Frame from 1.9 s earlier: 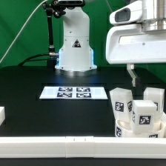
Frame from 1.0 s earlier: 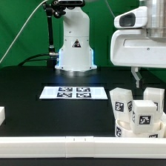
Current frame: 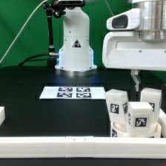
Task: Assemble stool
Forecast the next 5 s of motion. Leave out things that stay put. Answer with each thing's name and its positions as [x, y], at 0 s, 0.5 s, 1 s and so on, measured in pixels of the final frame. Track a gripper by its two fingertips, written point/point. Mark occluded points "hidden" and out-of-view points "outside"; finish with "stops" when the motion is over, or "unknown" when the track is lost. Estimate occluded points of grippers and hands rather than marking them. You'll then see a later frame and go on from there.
white stool leg: [150, 108] [150, 108] [152, 107] [153, 107] [155, 106] [151, 106] stops
white stool leg: [118, 108] [119, 108] [122, 106] [124, 105] [126, 105] [124, 105] stops
white stool leg: [139, 120] [141, 119] [141, 118] [140, 116] [139, 116] [138, 117] stops
round white stool seat: [136, 131] [137, 131] [139, 129] [140, 128] [140, 128] [139, 128] stops
gripper: [144, 91]/[162, 92] [146, 91]/[161, 93] [150, 90]/[159, 94] [156, 91]/[158, 95] [160, 90]/[159, 95] [162, 90]/[161, 95] [161, 78]/outside [151, 83]/outside [144, 82]/outside [142, 84]/outside [146, 89]/outside

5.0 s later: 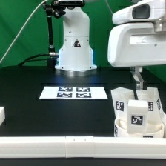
white stool leg: [150, 106] [150, 106] [150, 106] [148, 107] [147, 107] [148, 107] [150, 107] [152, 108] [153, 108] [156, 109] [158, 110]
white stool leg: [123, 106] [123, 106] [123, 106] [121, 105] [120, 105] [122, 104] [123, 104] [123, 104] [125, 104] [127, 104] [128, 105]
white stool leg: [137, 117] [137, 117] [137, 117] [132, 117] [126, 116] [125, 115] [125, 115] [126, 115] [128, 115] [130, 116] [133, 116]
round white stool seat: [139, 128] [139, 128] [139, 128] [135, 128] [132, 128] [132, 127] [133, 127] [134, 127] [135, 127] [137, 127] [139, 128]
gripper: [146, 89]/outside [148, 92]/outside [150, 95]/[164, 91] [152, 96]/[160, 94] [150, 96]/[158, 94] [146, 95]/[160, 95] [145, 95]/[162, 96] [145, 95]/[163, 97] [144, 96]/[158, 98] [149, 96]/[158, 99] [153, 96]/[157, 99]

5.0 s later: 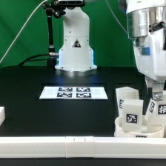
gripper: [153, 96]/[157, 99] [157, 97]/[152, 99] [162, 93]/[157, 98] [163, 88]/outside [161, 89]/outside [164, 90]/outside [156, 93]/outside [151, 95]/outside [152, 96]/outside [152, 99]/outside [155, 100]/[165, 98]

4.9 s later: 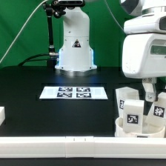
white stool leg: [158, 111] [158, 112] [159, 113] [159, 114] [155, 114] [153, 113] [152, 112] [150, 113] stops
white stool leg: [128, 105] [128, 105] [129, 105] [130, 106] [130, 106] [136, 106] [142, 105] [144, 105] [141, 105] stops
white stool leg: [133, 117] [132, 116] [133, 117] [134, 118] [134, 118] [128, 115] [123, 112] [122, 111] stops
gripper: [154, 100]/outside [155, 100]/[165, 98] [151, 100]/outside [151, 100]/outside [150, 100]/outside [151, 100]/[162, 101] [153, 99]/[159, 100] [153, 99]/[159, 101] [152, 92]/outside [147, 93]/outside [145, 92]/outside

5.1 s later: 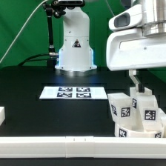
white stool leg: [141, 105] [141, 105] [141, 105] [141, 105] [141, 105] [141, 105] [141, 105] [141, 105] [142, 106] [142, 106] [145, 107]
gripper: [145, 92]/outside [141, 95]/outside [141, 95]/[164, 94] [146, 93]/[161, 92] [146, 92]/[162, 89] [151, 94]/[163, 90] [158, 98]/[156, 91] [157, 104]/[149, 94] [154, 104]/[151, 98] [152, 103]/[150, 99] [148, 102]/[154, 100]

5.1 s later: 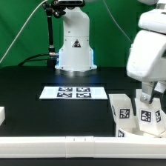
white stool leg: [149, 117] [146, 116] [145, 116] [146, 116] [151, 117] [153, 117] [155, 118] [157, 118] [158, 118] stops
white stool leg: [146, 108] [147, 108] [147, 108] [148, 108] [149, 108] [150, 108] [149, 107] [146, 107] [143, 107] [141, 107] [138, 107]
white stool leg: [122, 112] [118, 109] [118, 108] [119, 109] [121, 111] [121, 110] [122, 110] [122, 111] [123, 113] [123, 114] [122, 115]
round white stool seat: [141, 130] [137, 129] [136, 129] [137, 129] [140, 130] [140, 130] [141, 129] [141, 130] [141, 130] [140, 130] [139, 130]
gripper: [147, 101]/[155, 100] [141, 100]/[155, 101] [140, 98]/[156, 102] [141, 99]/[158, 104] [147, 99]/[161, 105] [152, 99]/[161, 105] [158, 101]/[159, 105] [161, 101]/[161, 105] [165, 101]/[161, 105] outside/[164, 103] outside/[165, 96]

